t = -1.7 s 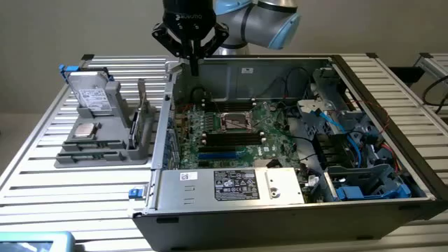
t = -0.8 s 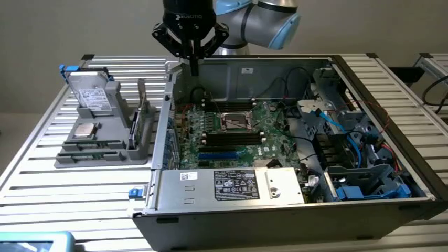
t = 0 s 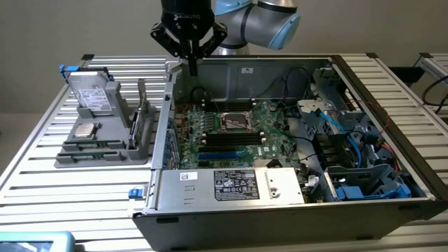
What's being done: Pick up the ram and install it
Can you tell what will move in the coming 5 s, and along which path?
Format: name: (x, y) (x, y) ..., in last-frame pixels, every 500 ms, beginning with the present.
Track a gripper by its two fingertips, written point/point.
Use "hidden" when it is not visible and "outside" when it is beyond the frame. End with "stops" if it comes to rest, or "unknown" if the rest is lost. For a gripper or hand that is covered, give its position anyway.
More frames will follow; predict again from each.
gripper: (193, 73)/(193, 73) (186, 73)/(186, 73) (180, 74)/(180, 74) (173, 75)/(173, 75) (162, 77)/(162, 77) (151, 79)/(150, 79) (142, 82)/(142, 82) (138, 86)/(138, 86) (131, 90)/(131, 90) (119, 93)/(119, 93) (108, 96)/(107, 96)

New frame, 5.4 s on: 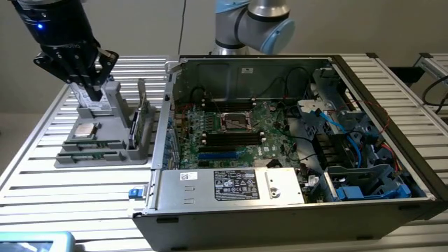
gripper: (99, 98)/(98, 98) (88, 101)/(87, 101) (79, 103)/(79, 103) (77, 103)/(77, 103) (79, 106)/(78, 106) (80, 109)/(80, 109) (81, 112)/(81, 112) stops

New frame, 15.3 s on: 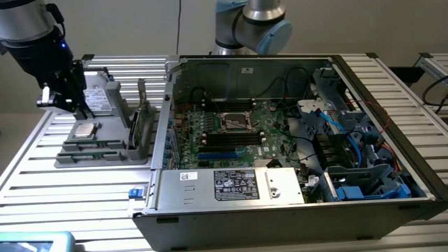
gripper: (85, 114)/(83, 118) (86, 114)/(82, 124) (87, 119)/(83, 128) (86, 123)/(82, 133) (87, 126)/(82, 136) (88, 129)/(84, 139) (89, 132)/(85, 141) (91, 135)/(87, 144) (91, 138)/(88, 147) (92, 140)/(88, 150) (93, 142)/(89, 152)

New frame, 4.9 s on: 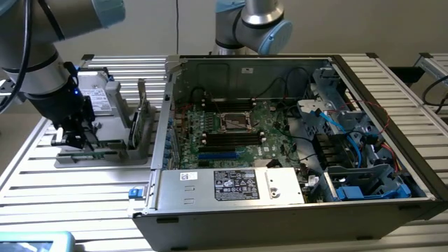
gripper: (93, 141)/(89, 151) (94, 143)/(91, 152) (95, 144)/(92, 153) (96, 145)/(92, 154) (96, 147)/(93, 156) (97, 148)/(93, 158) (97, 149)/(94, 158) (98, 149)/(94, 159) (98, 151)/(95, 159) (94, 151)/(94, 152) (91, 146)/(90, 147)

